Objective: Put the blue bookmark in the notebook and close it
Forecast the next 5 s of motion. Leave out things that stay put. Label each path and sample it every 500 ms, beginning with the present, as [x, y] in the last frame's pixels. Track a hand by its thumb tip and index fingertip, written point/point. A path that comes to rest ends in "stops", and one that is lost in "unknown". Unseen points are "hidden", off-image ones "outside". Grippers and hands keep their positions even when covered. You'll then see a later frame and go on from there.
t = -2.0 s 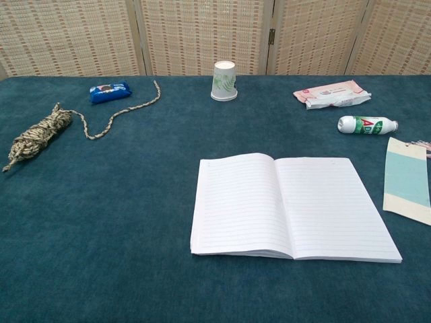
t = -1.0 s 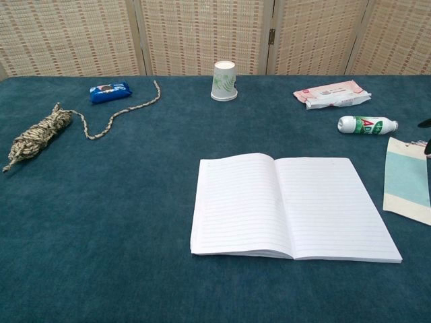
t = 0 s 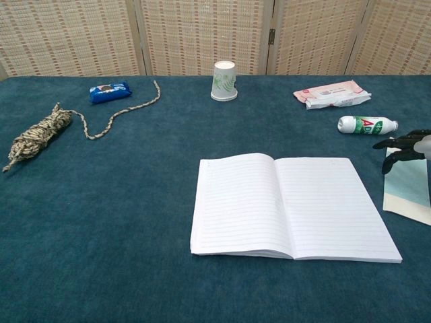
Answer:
blue and cream bookmark: [407, 180] [407, 180] [408, 179] [409, 176] [384, 164] [339, 173] [327, 196] [307, 203] stops
right robot hand: [430, 196]/[385, 172] [430, 199]/[380, 176] [429, 200]/[380, 178] [420, 195]/[385, 168] [391, 181]/[362, 153] [350, 193]/[317, 169] [344, 220]/[303, 197] [356, 231]/[293, 199] [358, 217]/[298, 181] [333, 168]/[315, 151] [314, 163]/[292, 152]

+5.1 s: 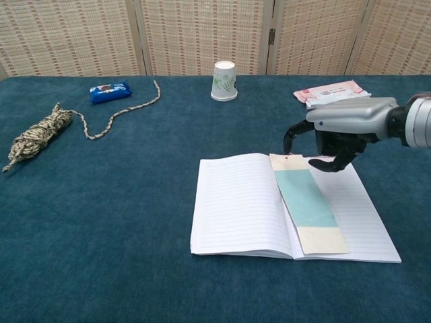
blue and cream bookmark: [307, 203] [307, 203] [309, 204] [310, 205] [315, 208] [317, 209] [317, 209] [317, 209] [317, 209] [315, 205] [314, 203]
right robot hand: [310, 162]/[287, 152] [306, 172]/[282, 163] [304, 174]/[280, 165] [317, 178]/[293, 169] [327, 176]/[303, 169] [347, 198]/[316, 190] [372, 242]/[328, 230] [384, 291]/[325, 269] [382, 290]/[325, 268] [374, 283]/[320, 262] [370, 260]/[314, 228]

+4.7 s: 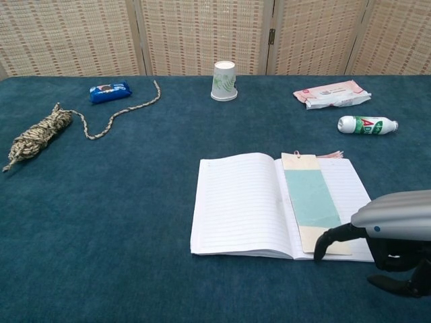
blue and cream bookmark: [314, 203] [314, 203] [314, 203] [314, 203] [314, 203] [314, 203] [314, 203] [314, 203] [313, 202] [308, 201] [304, 200]
lined notebook: [290, 209] [290, 209] [290, 209] [290, 209] [290, 209] [290, 209] [290, 209] [290, 209] [289, 206] [288, 200] [292, 194]
left robot hand: outside outside outside [4, 269]/[41, 210] [96, 260]/[119, 212] [155, 274]/[177, 227] [186, 273]/[205, 230] [206, 264]/[222, 226] [212, 251]/[225, 216] [215, 226]/[229, 188] [229, 205]/[242, 163]
right robot hand: [370, 279]/[317, 259] [369, 248]/[311, 208] outside outside outside outside outside outside outside outside outside

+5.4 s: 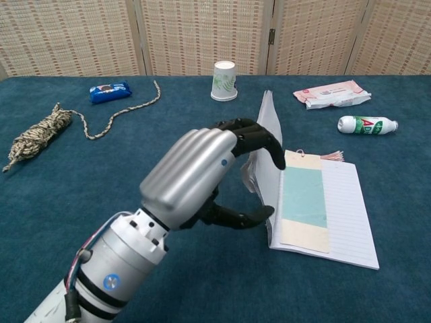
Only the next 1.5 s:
lined notebook: [308, 193] [324, 210] [325, 207] [325, 207]
left robot hand: [271, 210]/[281, 167] [341, 266]/[366, 216] [307, 254]/[330, 193] [108, 139]/[124, 94]

